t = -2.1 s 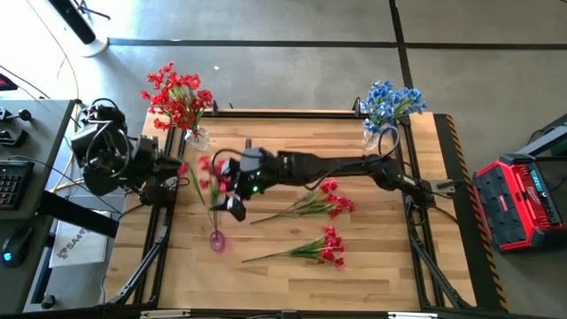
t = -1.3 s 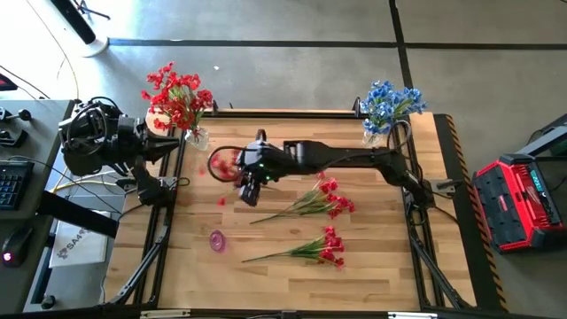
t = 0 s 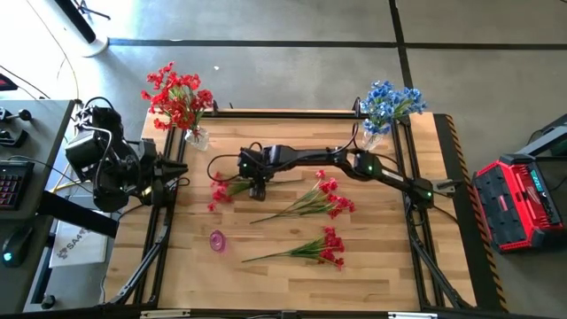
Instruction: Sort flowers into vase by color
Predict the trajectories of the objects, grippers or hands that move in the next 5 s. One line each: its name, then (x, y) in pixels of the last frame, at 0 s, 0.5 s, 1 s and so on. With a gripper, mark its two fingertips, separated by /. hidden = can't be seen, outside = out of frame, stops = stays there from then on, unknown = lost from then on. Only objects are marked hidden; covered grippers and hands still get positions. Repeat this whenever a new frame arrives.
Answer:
pink-red flower sprig: (237, 188) (220, 186) (188, 178) (171, 184) (172, 201) (169, 208) (169, 211) (172, 209) (176, 205) (180, 198) (189, 192)
robot's left gripper: (188, 167)/(189, 169) (188, 169)/(189, 171) (186, 171)/(186, 173) (174, 152)/(174, 153) (173, 152)/(173, 153) (173, 152)/(173, 153) (173, 152)/(173, 153) (173, 156)/(173, 157) (173, 156)/(173, 157) (173, 151)/(173, 152) (176, 157)/(176, 159)
robot's right gripper: (253, 189)/(254, 181) (235, 192)/(235, 192) (193, 193)/(193, 193) (186, 201)/(186, 201) (190, 212)/(190, 212) (189, 220)/(189, 220) (188, 221)/(188, 221) (189, 225)/(189, 218) (190, 247)/(192, 238) (224, 210)/(234, 203) (276, 205)/(289, 209)

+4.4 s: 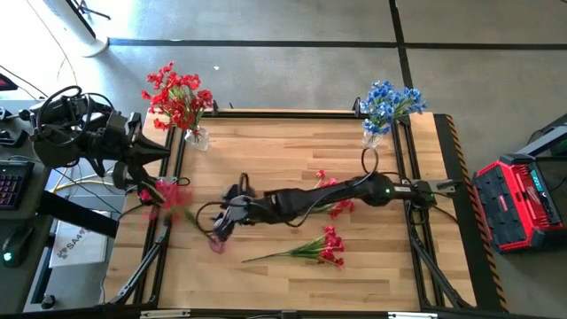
pink-red flower sprig: (175, 201) (189, 192) stops
pink-red flower sprig: (319, 203) (319, 203) (319, 203) (319, 201) (307, 188) (267, 150) (224, 163) (211, 183) stops
robot's left gripper: (173, 154)/(173, 155) (176, 156)/(176, 157) (176, 162)/(176, 163) (174, 171)/(174, 172) (175, 163)/(175, 164) (176, 159)/(175, 160) (174, 140)/(174, 141) (176, 144)/(176, 145) (179, 151)/(179, 152) (180, 164)/(180, 165) (176, 158)/(176, 159)
robot's right gripper: (210, 217)/(218, 207) (262, 205)/(275, 206) (288, 213)/(299, 220) (280, 208)/(289, 216) (289, 208)/(291, 209) (272, 186)/(272, 186) (236, 172)/(236, 172) (247, 164)/(247, 164) (250, 172)/(250, 172) (242, 186)/(242, 186) (238, 192)/(240, 191)

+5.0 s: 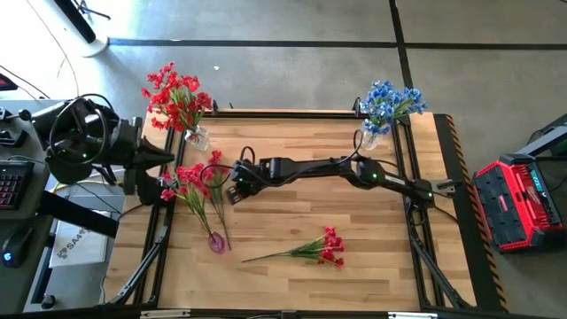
pink-red flower sprig: (214, 183) (214, 183) (214, 183) (223, 182) (236, 180) (238, 180) (238, 180) (238, 180) (238, 180) (240, 179) (247, 176)
robot's left gripper: (176, 158)/(176, 159) (180, 163)/(180, 164) (181, 163)/(181, 164) (184, 157)/(185, 158) (192, 150)/(194, 153) (201, 134)/(211, 141) (239, 144)/(251, 147) (251, 164)/(261, 168) (251, 178)/(261, 181) (245, 189)/(256, 189) (247, 196)/(257, 194)
robot's right gripper: (238, 192)/(240, 191) (223, 199)/(230, 194) (218, 209)/(221, 202) (222, 211)/(225, 206) (253, 194)/(256, 190) (270, 166)/(280, 157) (292, 140)/(303, 130) (302, 120)/(313, 111) (316, 107)/(325, 98) (320, 98)/(329, 88) (323, 94)/(332, 85)

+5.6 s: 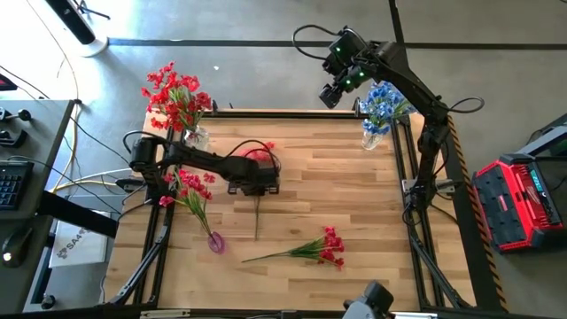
pink-red flower sprig: (256, 172) (289, 153) (301, 154) (257, 188) (203, 224) (194, 226) (194, 219) (193, 214) (192, 206) (194, 203) (196, 200)
robot's left gripper: (257, 193)/(258, 193) (283, 174)/(283, 174) (290, 171)/(290, 171) (256, 196)/(256, 196) (215, 240)/(215, 240) (217, 239)/(217, 239) (213, 231)/(213, 231) (210, 225)/(210, 225) (210, 227)/(210, 227) (210, 226)/(211, 231) (204, 227)/(207, 237)
robot's right gripper: (324, 97)/(333, 88) (331, 101)/(339, 92) (347, 93)/(356, 84) (339, 103)/(349, 94) (318, 125)/(331, 117) (305, 150)/(318, 142) (308, 150)/(321, 141) (309, 148)/(322, 140) (309, 148)/(322, 140) (300, 162)/(314, 155) (292, 204)/(303, 195)

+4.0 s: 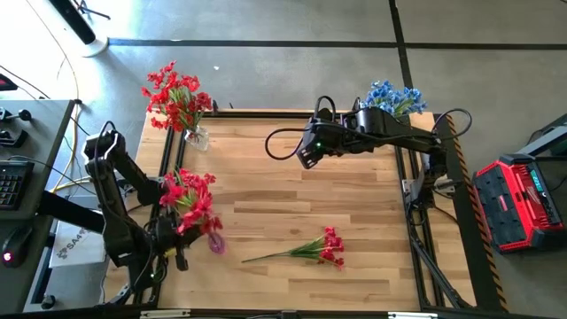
pink-red flower sprig: (315, 250) (315, 250) (315, 250) (315, 250) (315, 250) (316, 253) (321, 266) (327, 279) (325, 290) (309, 296) (297, 298)
robot's left gripper: (210, 227)/(210, 227) (210, 226)/(211, 231) (204, 227)/(207, 237) (190, 235)/(192, 244) (187, 238)/(188, 246) (179, 245)/(180, 253) (178, 276)/(175, 282) (177, 287)/(177, 288) (195, 274)/(195, 274) (223, 280)/(221, 284) (248, 282)/(243, 297)
robot's right gripper: (309, 148)/(322, 140) (300, 162)/(314, 155) (292, 204)/(303, 195) (294, 236)/(304, 224) (317, 261)/(320, 247) (310, 262)/(312, 248) (310, 257)/(311, 252) (314, 280)/(314, 280) (321, 288)/(321, 288) (299, 302)/(299, 302) (287, 301)/(287, 301)

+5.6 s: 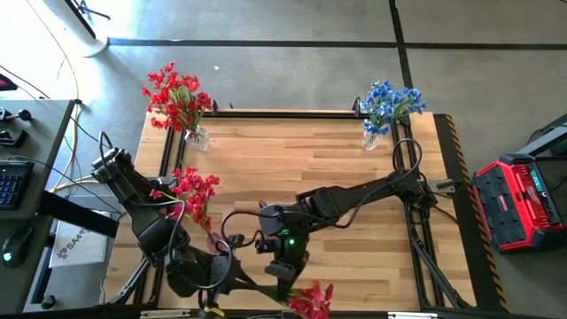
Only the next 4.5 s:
pink-red flower sprig: (296, 297) (291, 277) (277, 215) (265, 172) (255, 157) (255, 158) (254, 168) (250, 180) (244, 195) (216, 221)
robot's left gripper: (257, 284)/(256, 285) (253, 278)/(253, 278) (253, 232)/(253, 232) (233, 199)/(233, 199) (229, 187)/(229, 187) (228, 190)/(228, 190) (230, 203)/(230, 203) (239, 208)/(241, 216) (257, 215)/(258, 224) (245, 228)/(245, 229)
robot's right gripper: (283, 298)/(283, 298) (264, 266)/(266, 261) (281, 200)/(283, 185) (285, 226)/(286, 208) (256, 243)/(258, 217) (249, 207)/(255, 182) (244, 195)/(245, 184) (244, 197)/(244, 197) (250, 218)/(250, 218) (253, 225)/(250, 214)

